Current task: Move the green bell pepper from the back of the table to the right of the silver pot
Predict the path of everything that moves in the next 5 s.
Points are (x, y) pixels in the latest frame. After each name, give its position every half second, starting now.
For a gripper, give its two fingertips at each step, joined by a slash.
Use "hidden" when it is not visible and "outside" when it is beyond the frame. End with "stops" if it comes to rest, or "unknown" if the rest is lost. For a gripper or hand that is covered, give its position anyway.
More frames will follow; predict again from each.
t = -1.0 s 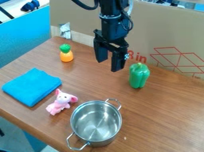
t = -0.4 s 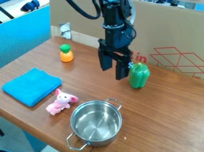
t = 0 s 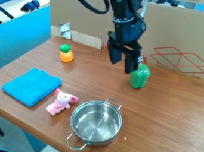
green bell pepper: (139, 76) (139, 76) (139, 76) (139, 76) (141, 76) (147, 84) (157, 109) (165, 139) (159, 133) stops
black robot gripper: (117, 62)/(130, 72) (125, 61)/(138, 70) (132, 61)/(143, 70) (136, 65)/(142, 69) (139, 66)/(141, 68) (144, 75)/(147, 76) (155, 99)/(159, 101) (166, 127)/(170, 131) (157, 115)/(164, 124) (136, 69)/(148, 83) (99, 41)/(116, 48)

